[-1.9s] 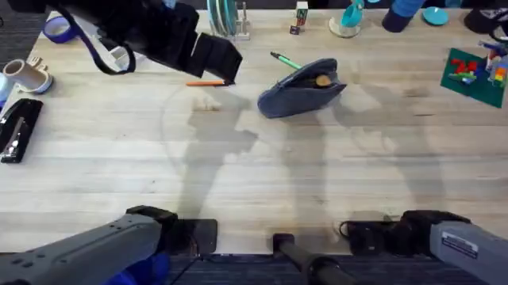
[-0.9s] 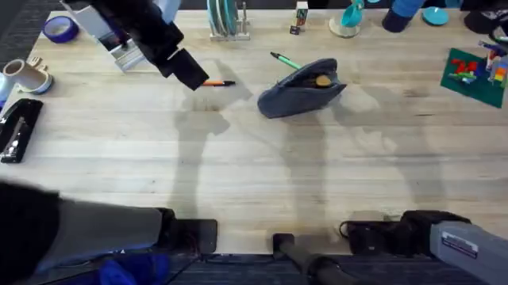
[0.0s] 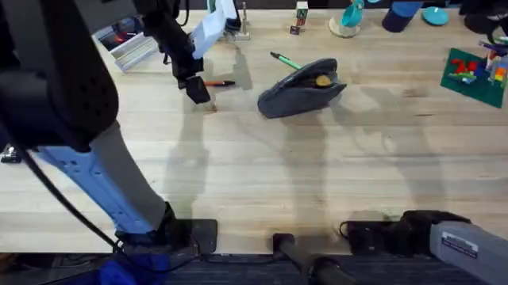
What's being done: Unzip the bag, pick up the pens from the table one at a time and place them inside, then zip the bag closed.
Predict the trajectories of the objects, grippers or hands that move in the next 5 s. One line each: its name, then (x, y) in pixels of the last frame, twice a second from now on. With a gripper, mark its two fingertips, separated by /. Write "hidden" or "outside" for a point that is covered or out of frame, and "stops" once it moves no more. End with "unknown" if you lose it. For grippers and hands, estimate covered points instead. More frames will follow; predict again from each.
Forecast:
orange pen: (210, 83) (211, 84) (212, 87) (212, 84) (213, 70) (215, 49) (229, 37) (243, 25) (284, 28) (312, 27) (324, 34)
robot's left gripper: (205, 70)/(210, 96) (205, 77)/(208, 99) (208, 86)/(208, 86) (209, 84)/(209, 84) (209, 74)/(209, 74) (209, 43)/(209, 43) (210, 22)/(210, 22) (237, 25)/(237, 25) (273, 32)/(273, 32) (303, 26)/(303, 26) (312, 32)/(312, 32)
robot's right gripper: outside outside outside outside outside (374, 2)/(408, 6) (374, 3)/(408, 8) (372, 9)/(407, 12) stops

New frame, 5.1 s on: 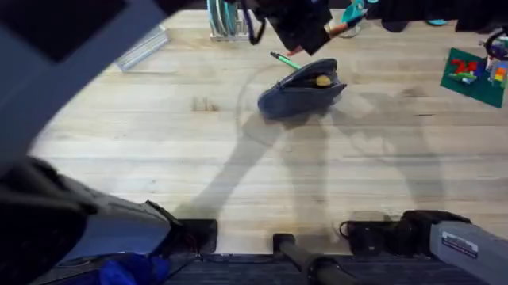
orange pen: (326, 36) (325, 66) (321, 75) (321, 78) hidden hidden (315, 83) stops
robot's left gripper: (316, 37)/(316, 37) (319, 67)/(319, 67) (316, 75)/(316, 75) (315, 79)/(315, 79) (305, 67)/(325, 93) (305, 66)/(325, 92) (295, 28)/(319, 61) (266, 3)/(291, 40) outside/(263, 31) outside/(270, 11) outside/(283, 23)

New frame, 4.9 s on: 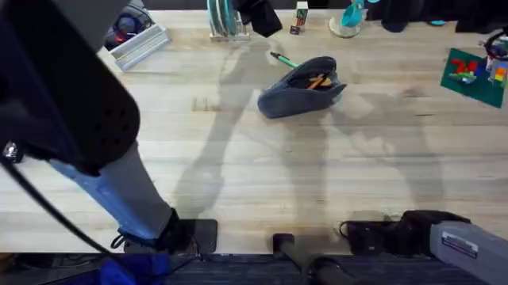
green pen: (289, 63) (289, 63) (289, 63) (289, 63) (289, 63) (289, 63) (289, 63) (288, 64) (286, 63) (283, 57) (277, 45)
robot's left gripper: outside/(280, 20) (282, 2)/(291, 35) (286, 23)/(291, 51) (285, 43)/(288, 69) (289, 50)/(292, 74) (292, 51)/(294, 76) (294, 58)/(295, 73) (296, 66)/(296, 66) (296, 64)/(296, 64) (291, 52)/(291, 52) (282, 26)/(282, 26)

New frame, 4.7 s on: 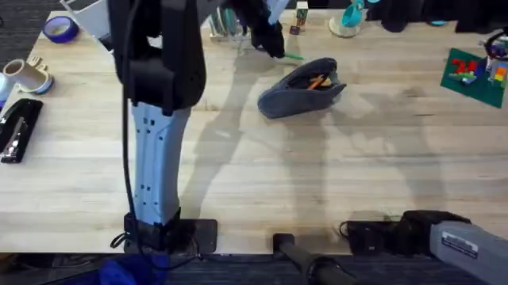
green pen: (282, 55) (273, 39) (265, 23) (259, 13) (270, 11) (299, 27) (317, 32) (321, 42) (319, 58) (315, 72) (310, 83)
robot's left gripper: (286, 52)/(286, 52) (282, 13)/(282, 13) (268, 20)/(268, 20) (264, 13)/(264, 13) outside (305, 20)/(305, 20) (323, 30)/(323, 30) (332, 34)/(332, 34) (328, 51)/(328, 51) (321, 69)/(321, 69) (315, 84)/(315, 84)
robot's right gripper: (372, 12)/(406, 13) (372, 12)/(406, 13) (372, 12)/(406, 13) (371, 17)/(405, 18) (368, 32)/(401, 33) (366, 51)/(399, 44) (366, 56)/(398, 46) stops

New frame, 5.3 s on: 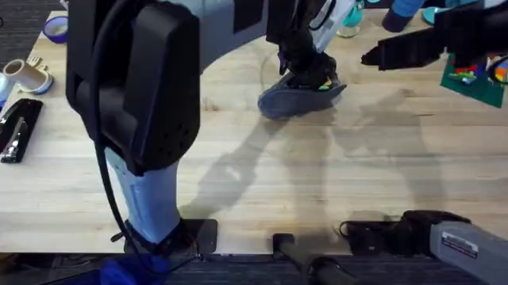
robot's left gripper: (314, 84)/(314, 85) (309, 79)/(322, 91) (305, 75)/(328, 95) (309, 57)/(334, 80) (292, 42)/(322, 67) (265, 33)/(300, 59) (219, 58)/(260, 85) (189, 90)/(230, 113) (186, 95)/(227, 116) stops
robot's right gripper: (366, 56)/(398, 46) (366, 56)/(398, 46) (366, 56)/(398, 46) (366, 56)/(398, 46) (366, 56)/(398, 46) (369, 47)/(405, 46) (354, 54)/(392, 52) (338, 54)/(375, 52) (339, 54)/(376, 51) (328, 55)/(361, 54) (294, 57)/(315, 65)

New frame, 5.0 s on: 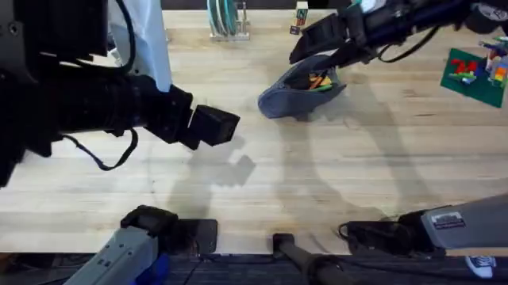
robot's left gripper: (186, 95)/(227, 116) (186, 95)/(227, 116) (186, 95)/(227, 116) (186, 95)/(227, 116) (186, 95)/(227, 116) (186, 95)/(227, 116) (186, 95)/(227, 116) (186, 95)/(227, 116) (186, 95)/(227, 116) (186, 94)/(227, 115) (197, 90)/(236, 115)
robot's right gripper: (294, 57)/(315, 65) (289, 65)/(305, 75) (281, 72)/(296, 81) (274, 75)/(288, 84) (272, 71)/(285, 83) (272, 71)/(283, 85) (275, 61)/(286, 76) (278, 57)/(290, 70) (280, 63)/(295, 72) (317, 54)/(343, 49) (352, 56)/(386, 36)

